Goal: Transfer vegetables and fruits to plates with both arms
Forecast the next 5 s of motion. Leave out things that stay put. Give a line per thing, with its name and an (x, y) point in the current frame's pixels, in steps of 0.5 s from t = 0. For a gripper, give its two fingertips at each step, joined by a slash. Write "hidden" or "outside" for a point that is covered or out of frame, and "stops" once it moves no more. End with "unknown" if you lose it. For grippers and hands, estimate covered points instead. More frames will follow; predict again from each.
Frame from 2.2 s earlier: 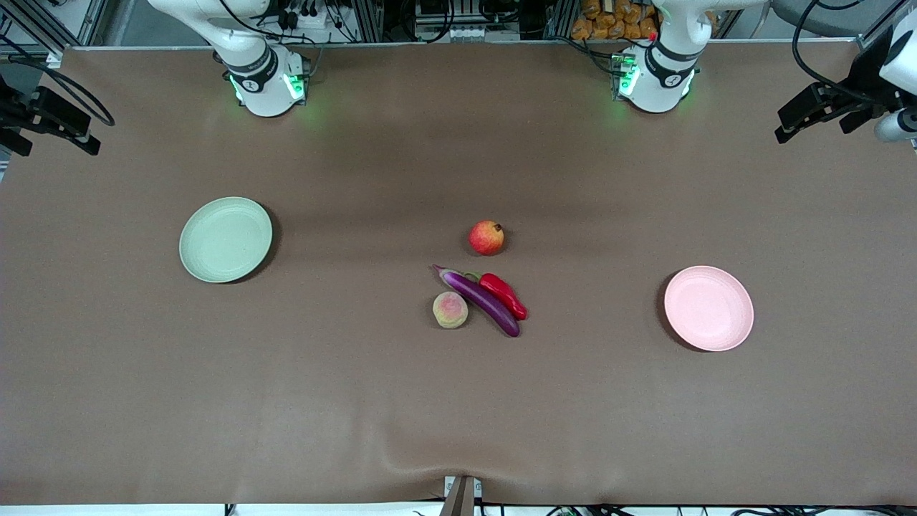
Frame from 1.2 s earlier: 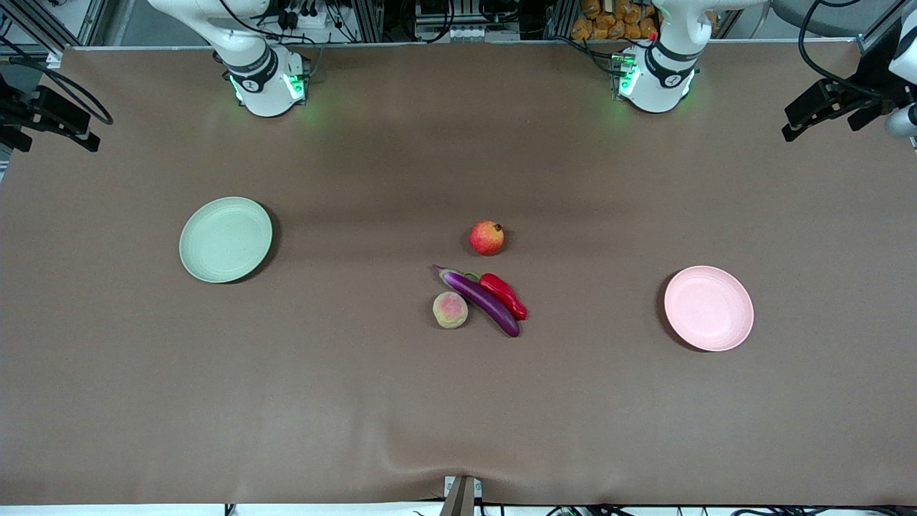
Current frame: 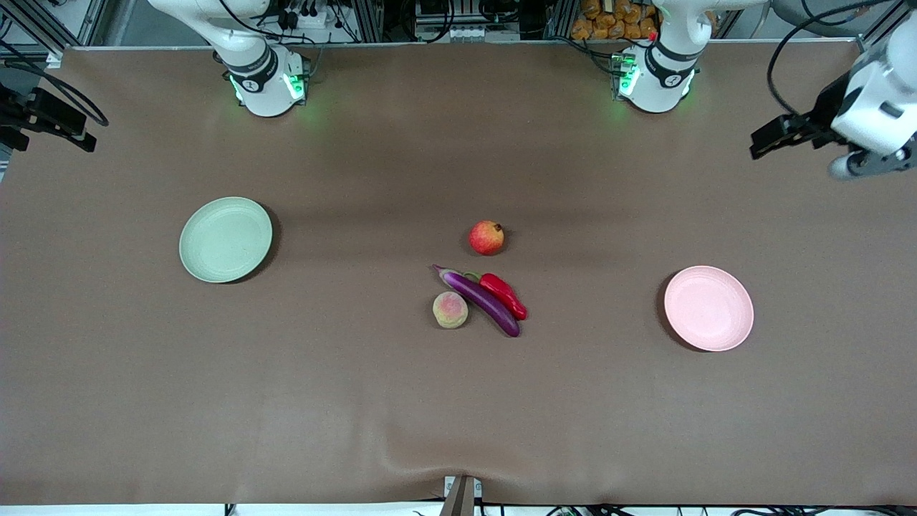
red chili pepper: (503, 295) (503, 295) (503, 295) (503, 295) (503, 295) (503, 295) (503, 295) (505, 293) (511, 290) (553, 291) (646, 289)
robot's left gripper: (752, 156)/(807, 145) (662, 219)/(706, 199) (586, 257)/(618, 230) (526, 274)/(550, 246) (502, 293)/(524, 265) (498, 301)/(518, 273) (499, 300)/(517, 275) (497, 300)/(514, 277) (500, 297)/(508, 285) (546, 297)/(555, 286) (636, 294)/(648, 284)
robot's right gripper: (30, 146)/(92, 146) (30, 145)/(93, 145) (29, 145)/(91, 146) (29, 145)/(91, 146) (29, 144)/(91, 145) (30, 144)/(92, 145) (30, 143)/(92, 144) (30, 143)/(92, 144) (30, 143)/(92, 144) (36, 148)/(97, 148) (83, 190)/(137, 191)

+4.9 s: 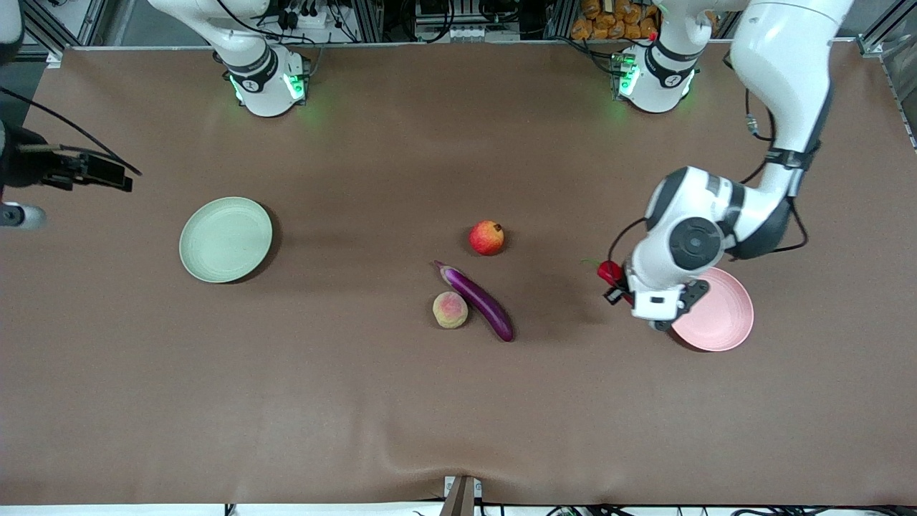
red chili pepper: (620, 285) (702, 295) (736, 297) (733, 301) stops
pale pink-green peach: (450, 310) (450, 310) (450, 310) (450, 310) (450, 310) (450, 310) (445, 310) (399, 302) (287, 271) (205, 232) (215, 224)
robot's left gripper: (613, 291)/(624, 281) (692, 299)/(704, 291) (726, 299)/(739, 292) (723, 303)/(736, 297) (717, 311)/(751, 294) (707, 311)/(743, 293) (658, 308)/(689, 284) (568, 296)/(595, 267) (492, 302)/(514, 271) (462, 298)/(483, 270) (462, 294)/(479, 273)
robot's right gripper: (73, 183)/(128, 184) (146, 217)/(195, 221) (313, 262)/(348, 284) (391, 301)/(419, 326) (416, 299)/(440, 327) (433, 294)/(456, 321) (440, 301)/(460, 323) (397, 295)/(419, 320) (257, 265)/(288, 281) (188, 229)/(217, 237) (198, 220)/(224, 227)

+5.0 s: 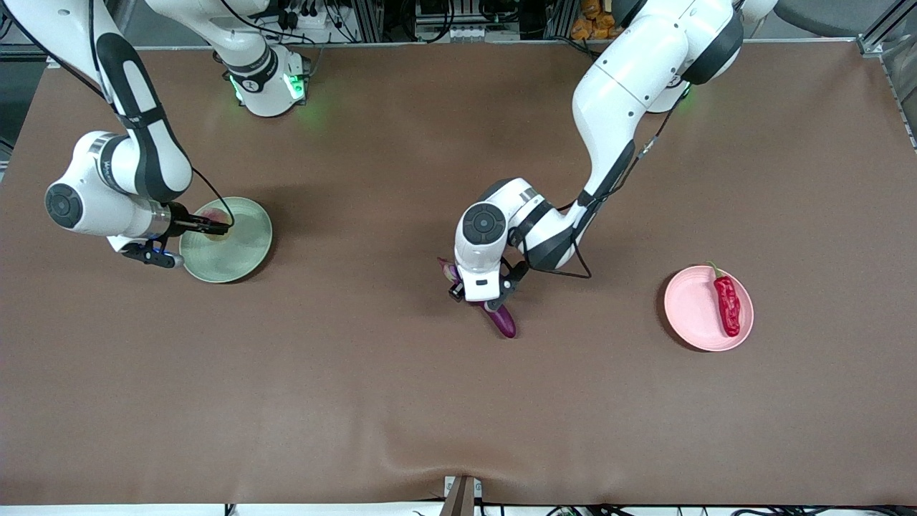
purple eggplant: (481, 298) (510, 320) (606, 329) (679, 295) (692, 289) (698, 291) (697, 294) (701, 294) stops
red pomegranate: hidden (487, 238) (487, 238) (487, 238) (487, 238) (487, 238) (487, 238) (487, 237) (479, 240) (408, 257) (285, 261)
robot's left gripper: (462, 294)/(479, 273) (490, 317)/(500, 306) (593, 317)/(606, 306) (667, 284)/(681, 276) (677, 276)/(691, 268) (688, 281)/(702, 273) (685, 283)/(698, 276) (686, 286)/(700, 280) (683, 296)/(717, 278) (702, 298)/(740, 278) (733, 269)/(781, 250)
robot's right gripper: (198, 220)/(224, 227) (202, 215)/(229, 222) (188, 230)/(221, 238) (238, 238)/(269, 254) (358, 238)/(383, 267) (445, 230)/(462, 262) (473, 229)/(488, 261) (477, 221)/(492, 253) (479, 227)/(492, 253) (400, 248)/(419, 275) (254, 256)/(280, 275)

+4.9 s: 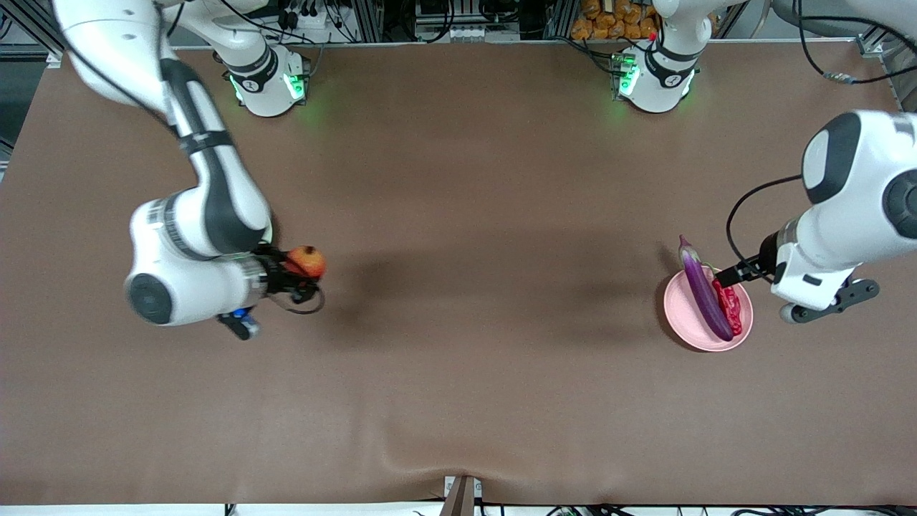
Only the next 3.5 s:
red pomegranate: (304, 265) (242, 251) (229, 250) stops
robot's left gripper: (725, 280)/(770, 262) (741, 240)/(795, 221) (765, 220)/(821, 204) (749, 185)/(808, 174) (766, 151)/(823, 143) (770, 147)/(828, 140) (781, 152)/(842, 145) (787, 162)/(848, 154)
robot's right gripper: (288, 256)/(313, 278) (215, 245)/(242, 259) (216, 243)/(241, 257) (183, 249)/(218, 266) (121, 267)/(169, 274) (67, 193)/(131, 194) (52, 166)/(120, 159) (30, 164)/(101, 154)

